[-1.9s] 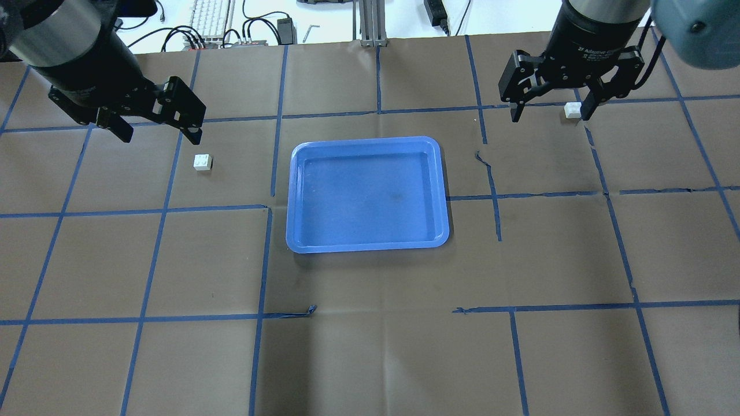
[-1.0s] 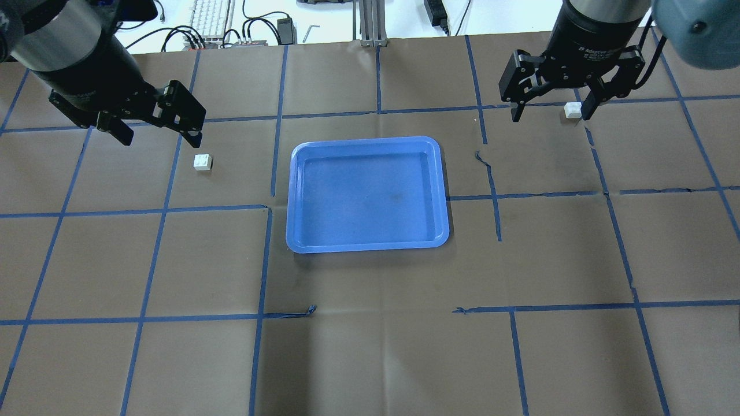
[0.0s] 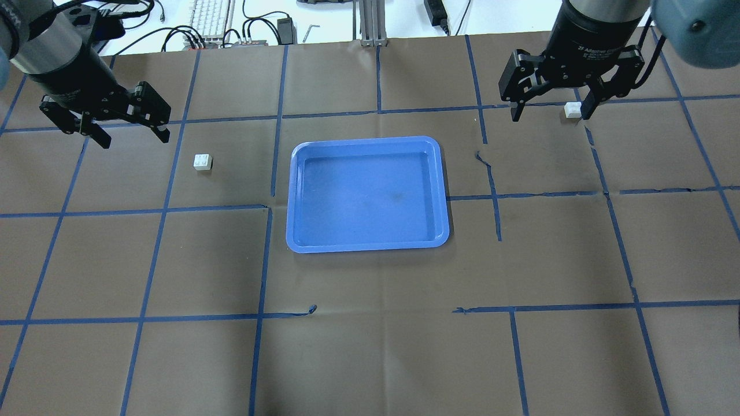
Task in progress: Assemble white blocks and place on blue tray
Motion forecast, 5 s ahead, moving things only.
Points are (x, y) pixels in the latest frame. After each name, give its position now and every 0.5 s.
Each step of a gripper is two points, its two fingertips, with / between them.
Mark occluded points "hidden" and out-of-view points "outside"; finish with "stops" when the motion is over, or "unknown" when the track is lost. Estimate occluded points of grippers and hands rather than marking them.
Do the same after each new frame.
small white block: (202, 163) (202, 163) (202, 163) (202, 163) (200, 163) (199, 153) (232, 149) (306, 168) (345, 194) (365, 206) (361, 202)
robot's left gripper: (124, 137)/(171, 133) (158, 141)/(197, 138) (179, 165)/(214, 163) (181, 165)/(214, 163) (190, 161)/(204, 160) (192, 153)/(206, 153) (244, 146)/(255, 153) (320, 160)/(324, 173) (360, 193)/(359, 206) (363, 196)/(362, 210) (358, 192)/(357, 206)
robot's right gripper: (517, 118)/(581, 117) (517, 119)/(581, 117) (528, 119)/(584, 100) (558, 119)/(594, 84) (595, 113)/(602, 72) (629, 82)/(620, 43) (632, 88)/(622, 53) (616, 110)/(604, 77) (596, 117)/(587, 85) (584, 128)/(576, 97) (580, 130)/(573, 102)

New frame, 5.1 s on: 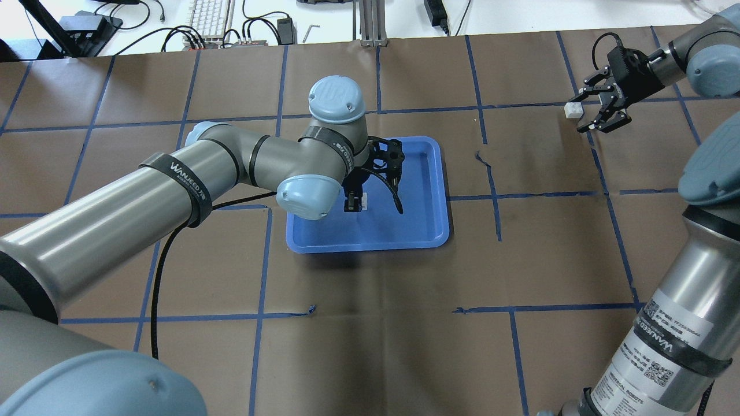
small white block: (572, 110) (575, 113) (578, 104) (566, 92) (514, 107) (441, 143) (403, 179) (383, 200) (380, 200) stops
robot's left gripper: (358, 192)/(357, 206) (355, 188)/(355, 209) (341, 166)/(342, 203) (294, 152)/(297, 196) (252, 144)/(269, 189) (200, 129)/(254, 145) (180, 130)/(242, 125) (174, 126)/(237, 119) (166, 125)/(230, 118) stops
robot's right gripper: (579, 128)/(572, 104) (576, 120)/(573, 108) (581, 104)/(577, 91) (551, 101)/(546, 88) (489, 122)/(485, 109) (435, 155)/(433, 141) (393, 193)/(394, 179) (382, 210)/(383, 195) (380, 206)/(382, 192) (375, 209)/(377, 195) (373, 211)/(375, 197)

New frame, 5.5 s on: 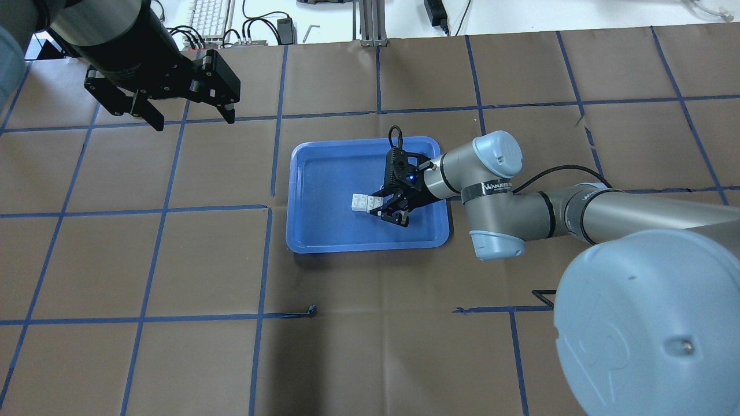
robot's right gripper: (373, 212)/(375, 198) (374, 212)/(376, 198) (374, 212)/(376, 198) (374, 212)/(376, 198) (373, 211)/(375, 198) (370, 211)/(372, 197) (370, 211)/(372, 198) (370, 212)/(372, 198) (370, 215)/(372, 195) (371, 208)/(375, 172) (378, 191)/(386, 155)

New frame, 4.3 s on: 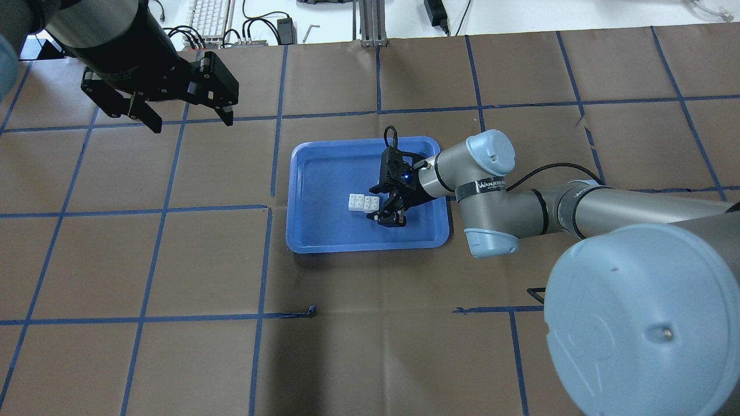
robot's right gripper: (370, 216)/(373, 187) (372, 196)/(378, 160) (390, 189)/(402, 154) (417, 191)/(438, 159) (439, 189)/(473, 164) (461, 188)/(508, 173) (478, 172)/(532, 160) (501, 150)/(560, 140) (505, 147)/(563, 137) stops

